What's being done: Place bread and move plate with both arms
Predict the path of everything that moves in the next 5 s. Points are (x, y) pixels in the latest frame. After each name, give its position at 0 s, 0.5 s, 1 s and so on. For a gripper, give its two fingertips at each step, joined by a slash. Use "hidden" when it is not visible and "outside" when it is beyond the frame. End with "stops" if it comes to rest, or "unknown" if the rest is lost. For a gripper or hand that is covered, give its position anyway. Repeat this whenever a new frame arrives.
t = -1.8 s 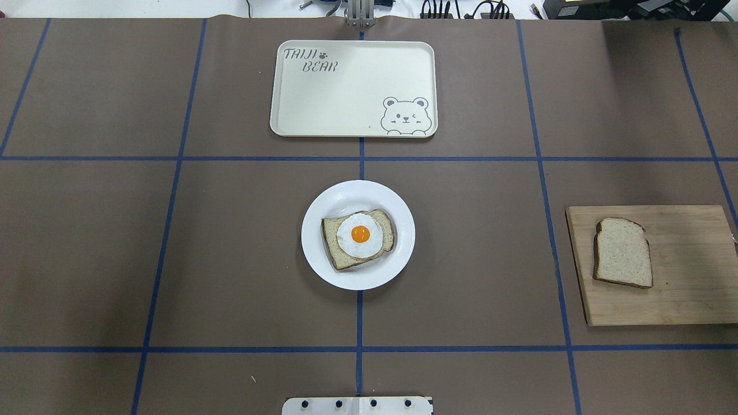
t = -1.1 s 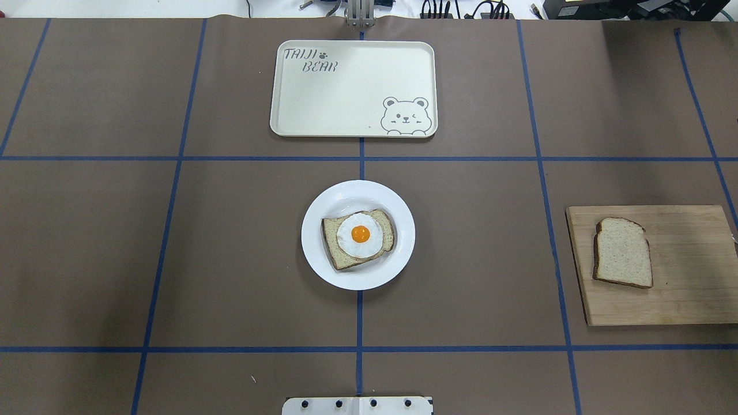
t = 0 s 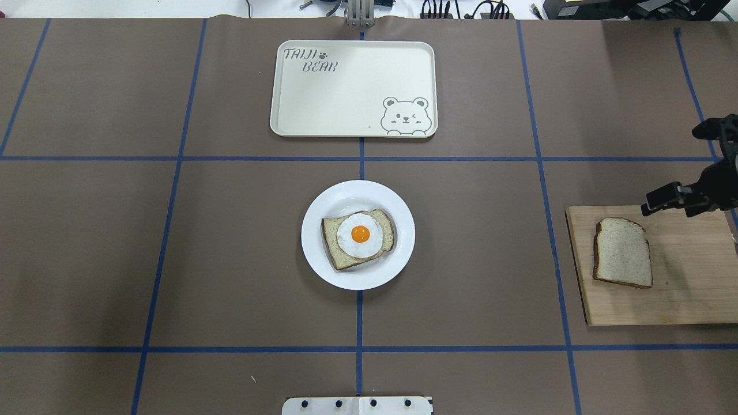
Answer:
plain bread slice: (623, 252) (623, 252) (623, 252) (623, 252) (623, 252) (624, 252) (625, 253) (611, 233) (594, 208) (512, 190) (412, 192)
robot's right gripper: (646, 210)/(687, 211) (653, 237)/(695, 240) (637, 245)/(679, 248) (635, 251)/(673, 253) (639, 253)/(661, 255) (640, 254)/(659, 255) (646, 257)/(649, 257) (650, 251)/(651, 251) (640, 217)/(641, 217) (544, 183)/(546, 183) (428, 194)/(429, 195)

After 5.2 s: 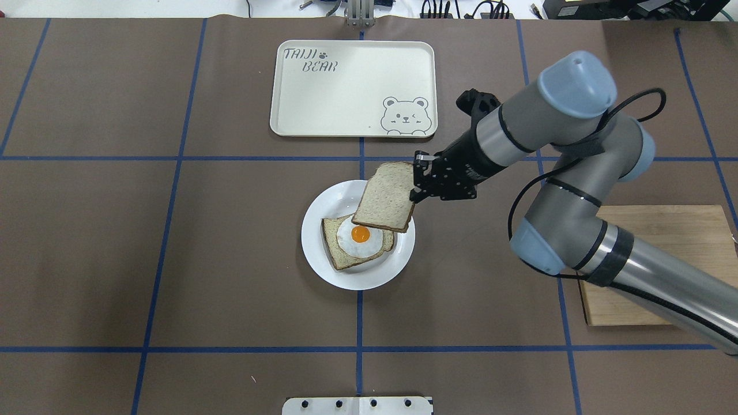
plain bread slice: (386, 197) (355, 212) (355, 221) (358, 230) (361, 239) stops
robot's right gripper: (404, 203)/(406, 203) (371, 231)/(372, 232) (370, 241)/(371, 242) (373, 250)/(374, 251) (373, 260)/(374, 261) (376, 253)/(377, 254) (375, 253)/(375, 254) (375, 252)/(375, 254) (375, 252)/(376, 254) (367, 238)/(381, 266) (388, 211)/(416, 241)

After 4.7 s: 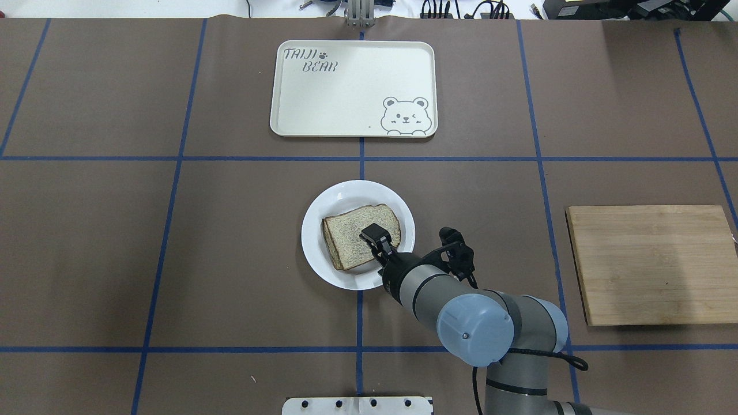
robot's left gripper: outside (17, 143)/(57, 135) (165, 178)/(203, 164) (245, 207)/(272, 185) (294, 243)/(317, 223) (305, 253)/(324, 236) (310, 255)/(325, 241) (312, 256)/(327, 244) (317, 257)/(329, 247) (323, 253)/(325, 251) (326, 250)/(328, 249)
robot's right gripper: (370, 228)/(392, 262) (417, 190)/(449, 215) (482, 156)/(520, 173) (509, 144)/(549, 157) (528, 127)/(568, 141) (531, 126)/(571, 139) stops

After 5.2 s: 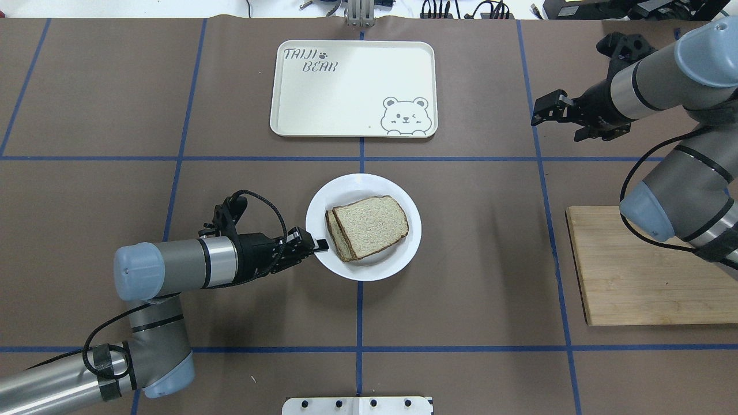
plain bread slice: (370, 226) (359, 161) (351, 108) (348, 78) stops
white round plate: (363, 227) (353, 164) (344, 112) (338, 83) (343, 82) stops
bread slice with fried egg: (363, 231) (352, 168) (343, 116) (339, 88) (342, 87) (344, 89) stops
robot's left gripper: (327, 245)/(328, 244) (324, 194)/(324, 193) (319, 137)/(320, 135) (321, 110)/(322, 108) (330, 107)/(331, 104) (328, 113)/(334, 99) (308, 122)/(317, 98) (247, 130)/(262, 102) (122, 97)/(153, 83) outside/(38, 81) outside/(3, 112)
robot's right gripper: (534, 123)/(574, 136) (535, 122)/(575, 135) (541, 118)/(581, 132) (548, 119)/(589, 133) (551, 120)/(591, 135) (549, 121)/(589, 135) (547, 120)/(587, 134) (573, 107)/(615, 120) (613, 89)/(658, 99) (624, 94)/(670, 99) (659, 112)/(705, 106)

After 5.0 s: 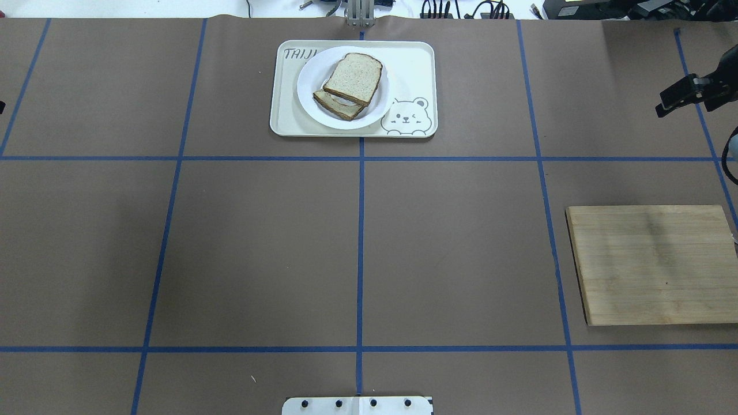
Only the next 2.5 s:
robot's left gripper: outside/(2, 114) outside outside outside outside outside
robot's right gripper: (660, 113)/(706, 107) (675, 116)/(720, 107) (680, 123)/(726, 114) (679, 122)/(725, 114) (676, 123)/(721, 115) (675, 123)/(719, 115)

